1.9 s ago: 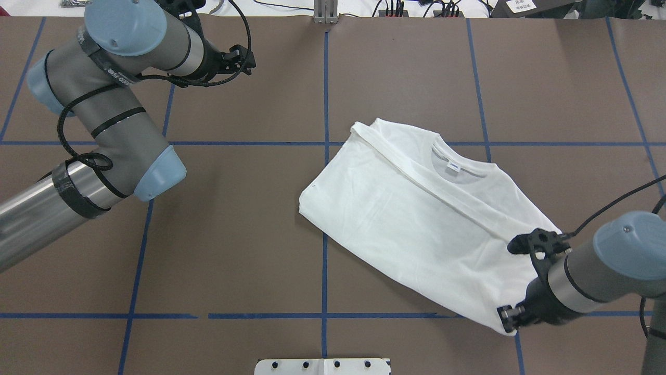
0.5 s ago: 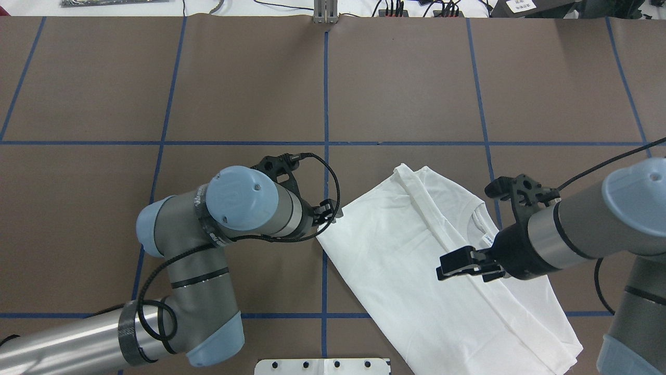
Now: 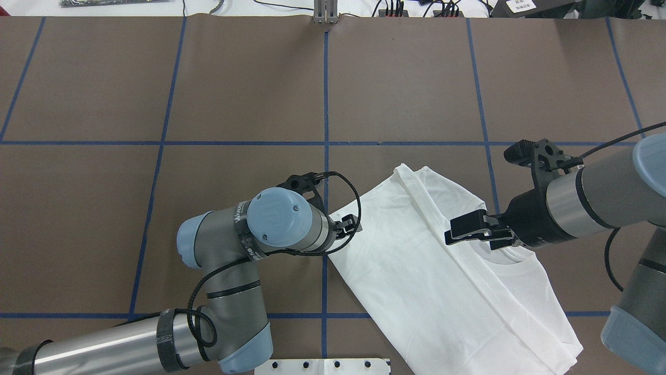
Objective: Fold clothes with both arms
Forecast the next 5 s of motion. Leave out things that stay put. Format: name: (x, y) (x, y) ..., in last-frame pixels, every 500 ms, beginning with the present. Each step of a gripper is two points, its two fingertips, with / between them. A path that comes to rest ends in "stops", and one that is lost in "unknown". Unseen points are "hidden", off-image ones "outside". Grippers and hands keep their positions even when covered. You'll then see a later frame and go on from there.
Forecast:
white T-shirt: (451, 284) (451, 284) (446, 281) (403, 243) (370, 214) (357, 198) (351, 185) (345, 171) stops
robot's left gripper: (317, 243)/(351, 231) (320, 239)/(347, 229) (333, 228)/(334, 227) (306, 176)/(307, 176) (273, 126)/(274, 126) (284, 95)/(285, 95) (281, 75)/(282, 74) (276, 66)/(283, 64) (238, 63)/(271, 54) (203, 86)/(242, 77) (206, 110)/(247, 99)
robot's right gripper: (448, 237)/(489, 242) (451, 231)/(492, 236) (455, 224)/(496, 230) (456, 220)/(497, 227) (455, 213)/(496, 220) (452, 209)/(492, 217) (441, 205)/(481, 212) (430, 206)/(470, 212) (411, 211)/(451, 213) (371, 224)/(411, 218) (362, 240)/(399, 225)

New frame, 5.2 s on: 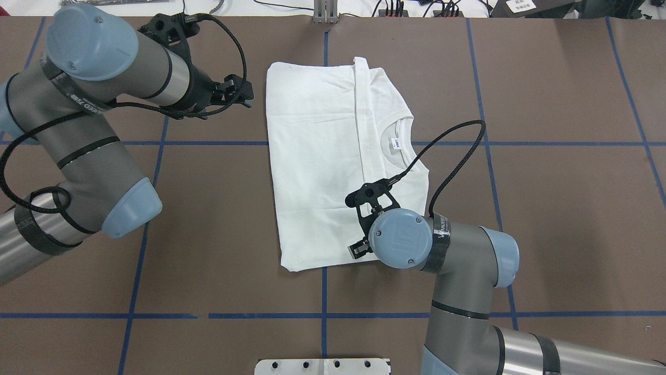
robot's left gripper: (208, 114)/(249, 103) (216, 127)/(256, 115) (221, 131)/(261, 119) (228, 135)/(268, 123) (235, 135)/(276, 123) (249, 164)/(289, 151) (276, 239)/(312, 220) (273, 268)/(307, 247) (275, 270)/(306, 250) (289, 265)/(302, 257) (298, 255)/(299, 254)
robot's right gripper: (364, 245)/(400, 228) (372, 248)/(406, 229) (379, 244)/(413, 224) (407, 231)/(440, 211) (448, 214)/(482, 192) (424, 201)/(458, 181) (413, 203)/(449, 187) stops

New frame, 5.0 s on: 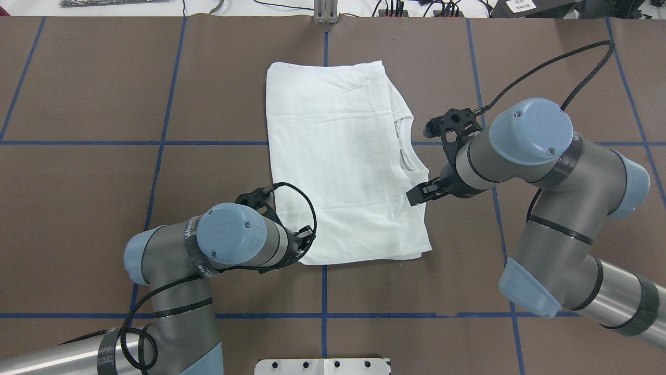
white T-shirt: (343, 166) (343, 165) (343, 165) (343, 165) (343, 165) (343, 165) (343, 165) (343, 165) (342, 172) (338, 186) (333, 205)
robot's left gripper: (298, 254)/(299, 253) (296, 246)/(297, 245) (296, 245)/(297, 245) (297, 245)/(298, 244) (297, 245)/(298, 244) (298, 245)/(299, 244) (298, 245)/(299, 244) (297, 244)/(298, 244) (295, 244)/(296, 244) (272, 265)/(273, 264) (264, 312)/(265, 311)
robot's right gripper: (415, 200)/(453, 187) (387, 222)/(429, 224) (384, 236)/(423, 251) (392, 239)/(429, 257) (388, 238)/(424, 256) (384, 238)/(419, 255) (385, 239)/(416, 255) (391, 245)/(398, 249) (379, 242)/(384, 245) (369, 264)/(374, 267) (364, 298)/(369, 301)

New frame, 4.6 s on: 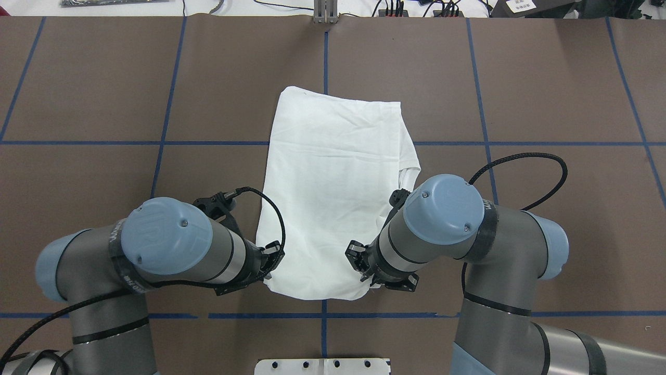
white T-shirt: (336, 195) (332, 209) (328, 220) (332, 197) (333, 192) (334, 187) (334, 184) stops
robot's left gripper: (267, 273)/(269, 272) (263, 322)/(265, 322) (266, 288)/(267, 288) (260, 216)/(261, 216) (266, 182)/(268, 182) (271, 170)/(272, 169) (277, 155)/(278, 154) (279, 153)/(280, 152) (276, 151)/(277, 150) (273, 149)/(276, 147) (242, 129)/(267, 109)
robot's right gripper: (365, 275)/(370, 278) (365, 303)/(370, 305) (366, 277)/(371, 279) (365, 222)/(370, 224) (361, 187)/(366, 189) (364, 166)/(368, 168) (357, 154)/(361, 156) (355, 148)/(360, 150) (360, 151)/(364, 153) (356, 147)/(367, 153) (348, 123)/(382, 144)

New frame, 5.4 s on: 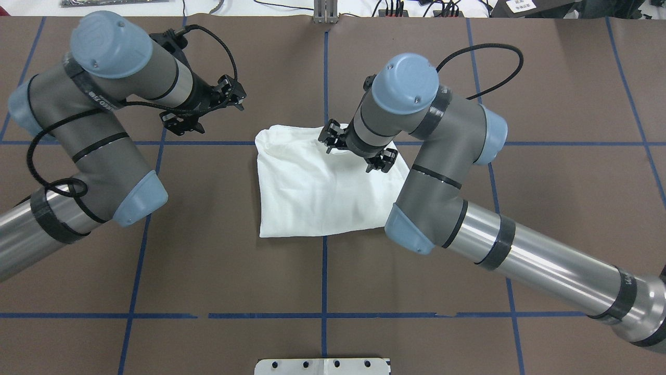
robot's left gripper: (205, 128)/(241, 107) (192, 131)/(229, 113) (191, 130)/(228, 112) (190, 129)/(228, 111) (151, 107)/(192, 97) outside/(36, 76) outside outside outside outside outside
robot's right gripper: (331, 151)/(367, 167) (318, 170)/(357, 174) (313, 153)/(350, 153) (330, 115)/(366, 113) (379, 75)/(415, 70) (509, 52)/(548, 41) (609, 99)/(648, 88) (635, 115)/outside (656, 123)/outside outside outside

